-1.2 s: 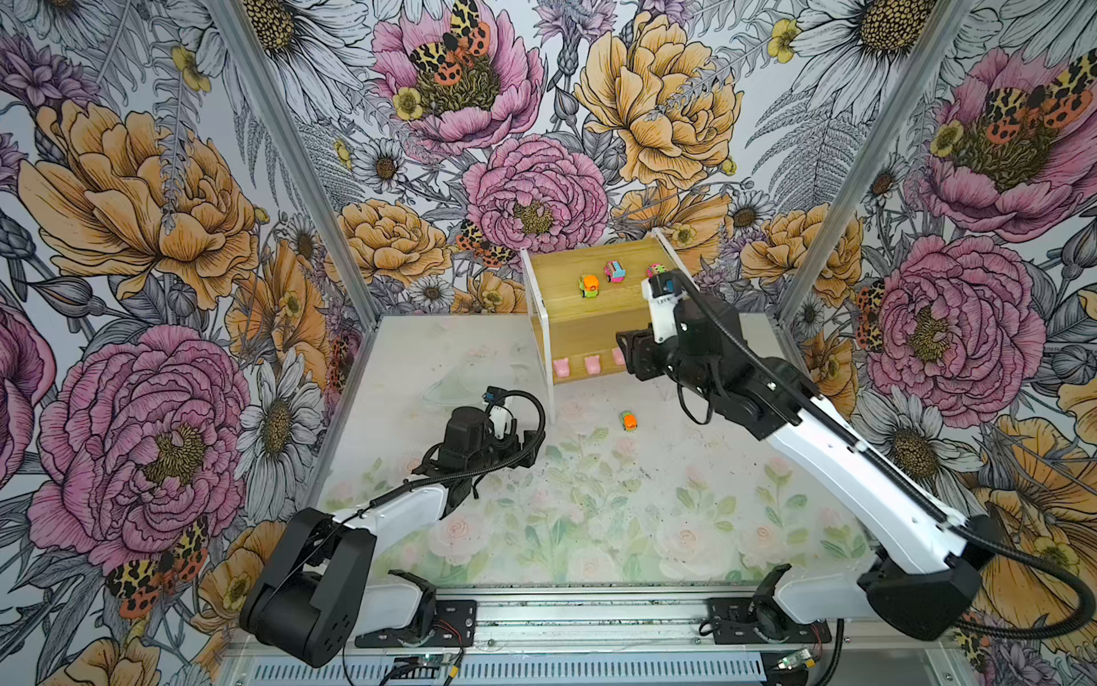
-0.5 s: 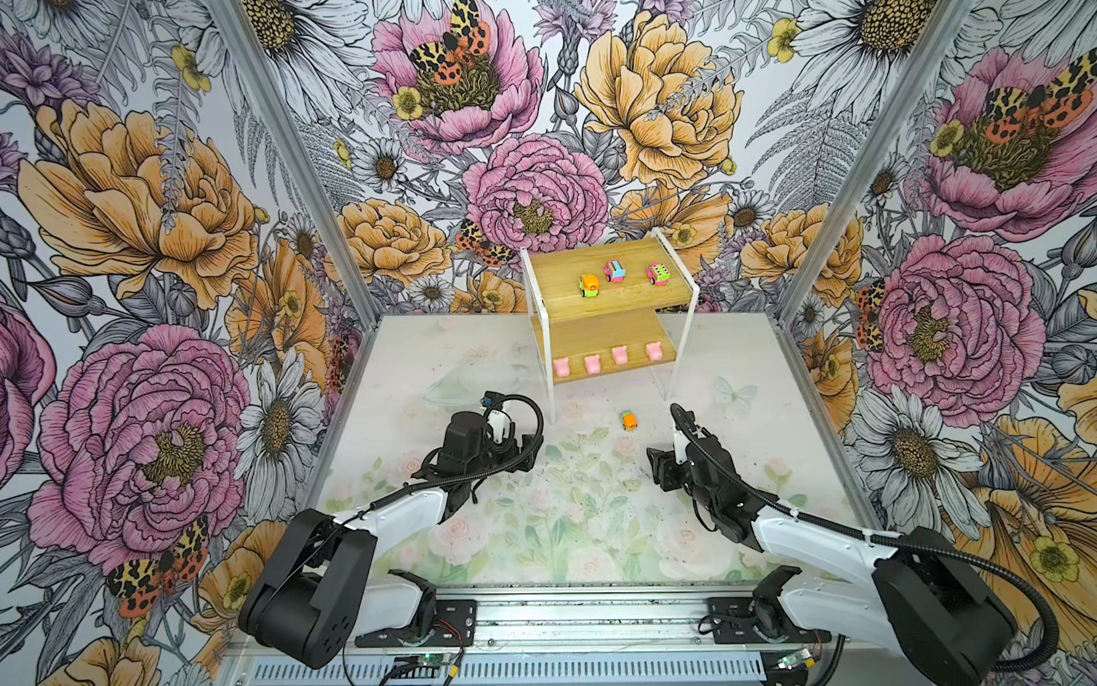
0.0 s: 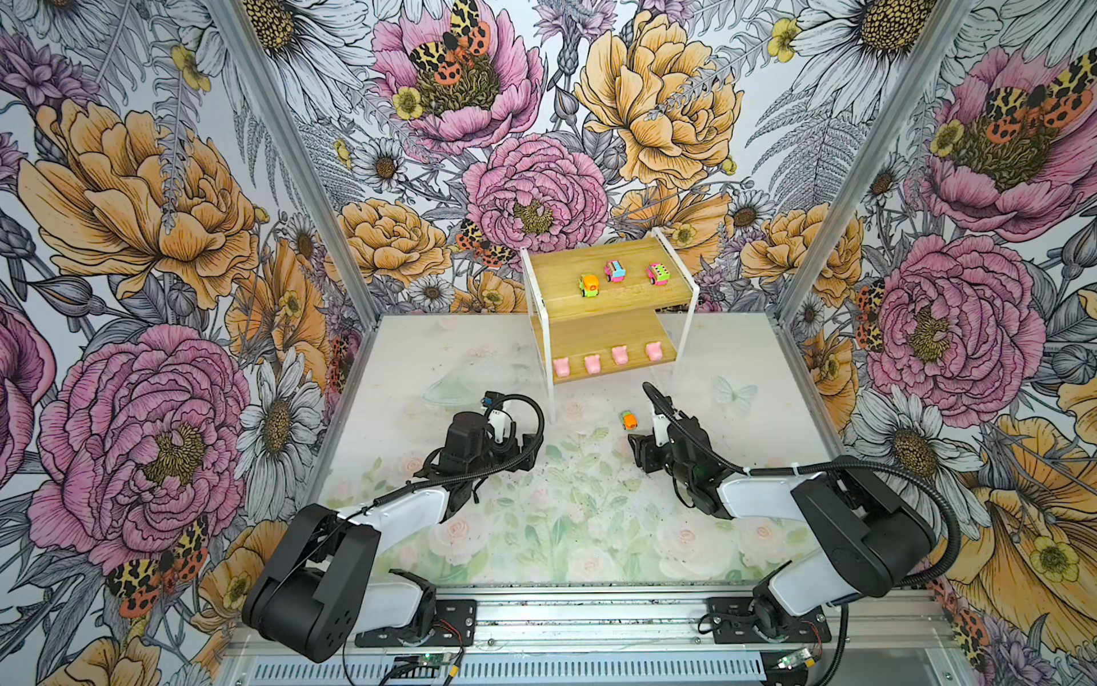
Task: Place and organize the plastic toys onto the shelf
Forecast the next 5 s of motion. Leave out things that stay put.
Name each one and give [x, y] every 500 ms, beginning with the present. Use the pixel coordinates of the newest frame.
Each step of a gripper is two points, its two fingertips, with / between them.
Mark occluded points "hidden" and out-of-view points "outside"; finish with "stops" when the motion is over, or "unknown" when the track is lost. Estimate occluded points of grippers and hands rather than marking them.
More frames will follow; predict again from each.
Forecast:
orange and green toy car: [629, 420] [629, 420] [629, 420] [629, 418] [626, 403] [603, 319] [583, 285] hidden hidden hidden hidden
robot's right gripper: [629, 437]/[653, 432] [621, 422]/[643, 417] [621, 419]/[637, 416] [624, 419]/[634, 417] [618, 399]/[628, 396] [599, 319]/[611, 317] [572, 285]/[585, 283] [560, 280]/[573, 279] [552, 286]/[565, 285] stops

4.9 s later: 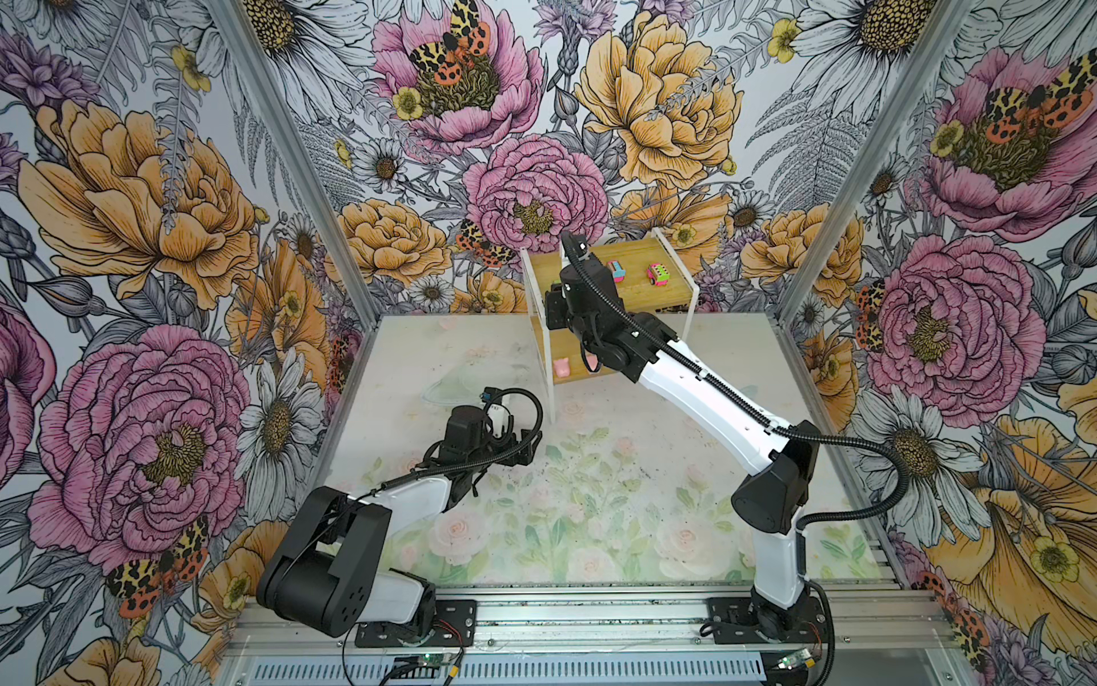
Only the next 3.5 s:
robot's left gripper: [505, 429]/[540, 435] [505, 429]/[540, 435] [505, 429]/[541, 435] [505, 429]/[541, 435] [475, 387]/[516, 394] [412, 385]/[455, 383] [417, 396]/[459, 394] [421, 396]/[463, 395]
robot's right gripper: [553, 288]/[566, 286] [550, 289]/[569, 286] [546, 300]/[571, 295] [628, 326]/[661, 319] [736, 402]/[768, 404] [720, 413]/[747, 414] [721, 395]/[750, 398] [714, 397]/[756, 400]

